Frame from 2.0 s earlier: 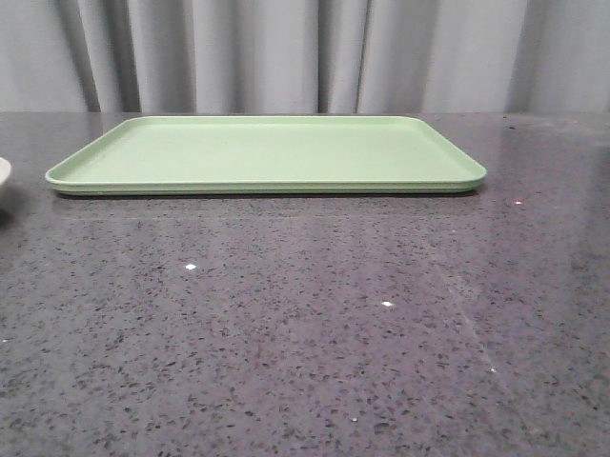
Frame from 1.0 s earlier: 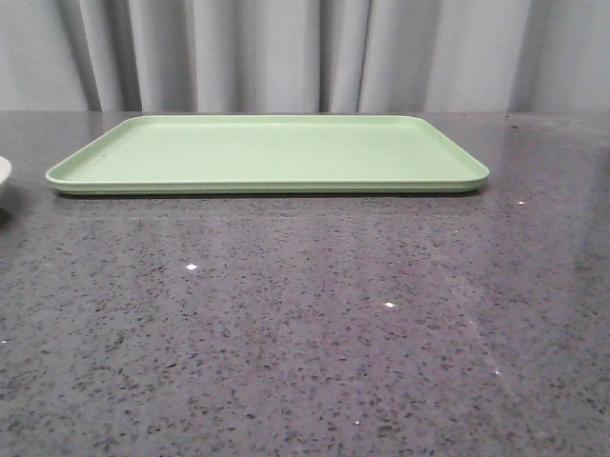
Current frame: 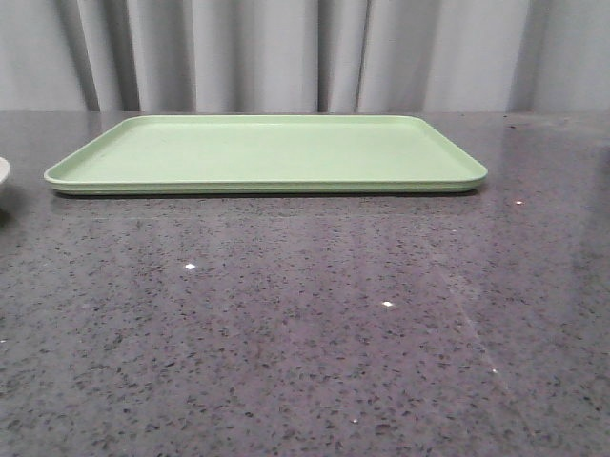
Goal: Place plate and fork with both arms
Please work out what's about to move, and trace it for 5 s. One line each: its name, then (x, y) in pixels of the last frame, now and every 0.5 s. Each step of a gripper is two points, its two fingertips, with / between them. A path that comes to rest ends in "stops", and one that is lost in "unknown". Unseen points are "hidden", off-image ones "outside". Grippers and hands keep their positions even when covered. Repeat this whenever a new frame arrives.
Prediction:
pale pink plate: (4, 172) (4, 172) (4, 172) (4, 172) (4, 172) (0, 166) (2, 173) (29, 89) (157, 57) (268, 82) (296, 96)
yellow plastic fork: hidden hidden hidden hidden hidden hidden hidden (29, 38) (172, 58) (293, 88) (318, 102)
light blue spoon: hidden hidden hidden hidden hidden hidden hidden (12, 16) (149, 44) (268, 79) (293, 93)
robot's left gripper: outside outside outside outside outside outside outside outside (50, 22)/(53, 22) (200, 64)/(202, 63) (202, 66)/(204, 65)

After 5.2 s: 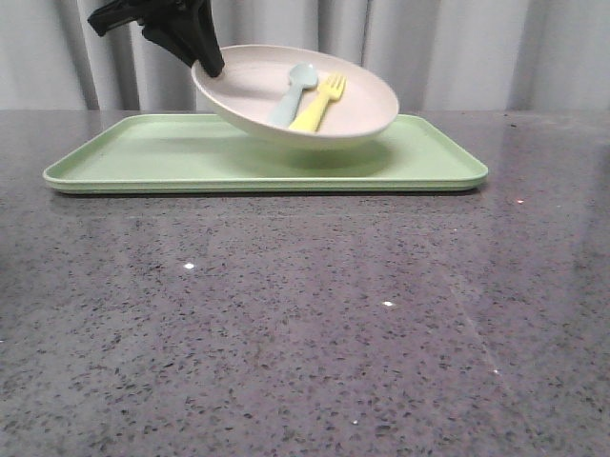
pale pink plate: (295, 97) (300, 142) stops
yellow plastic fork: (317, 105) (331, 139) (331, 139) (331, 139) (331, 139) (331, 139) (333, 139) (336, 139) (336, 138) (339, 124) (397, 91)
light blue spoon: (293, 94) (304, 136) (304, 136) (304, 136) (304, 136) (304, 136) (304, 136) (304, 136) (301, 136) (291, 136) (291, 136)
robot's left gripper: (202, 68)/(206, 67) (199, 67)/(225, 56) (157, 30)/(189, 22) outside outside outside outside stops
robot's right gripper: outside outside outside outside outside (344, 38)/(381, 42) (319, 112)/(356, 117) (314, 145)/(350, 149) (323, 147)/(338, 149) (325, 130)/(335, 132) (399, 87)/(408, 89)

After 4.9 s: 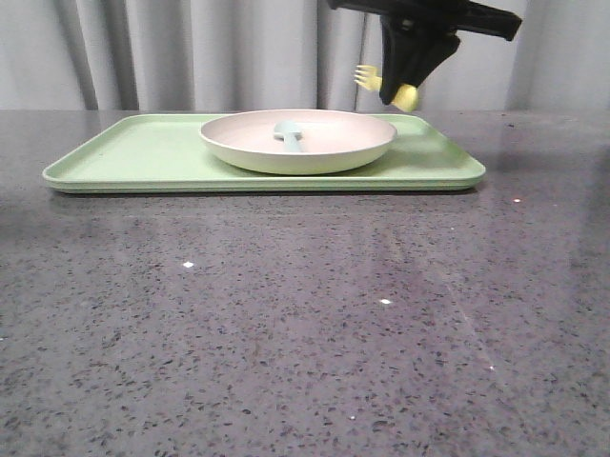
yellow plastic fork: (389, 89) (428, 100) (421, 108) (417, 141) (435, 150) stops
robot's right gripper: (383, 91)/(392, 93) (433, 108)/(443, 109) (413, 113)/(422, 115) (399, 133)/(425, 140) (421, 94)/(463, 104) (499, 23)/(511, 25) outside outside outside stops

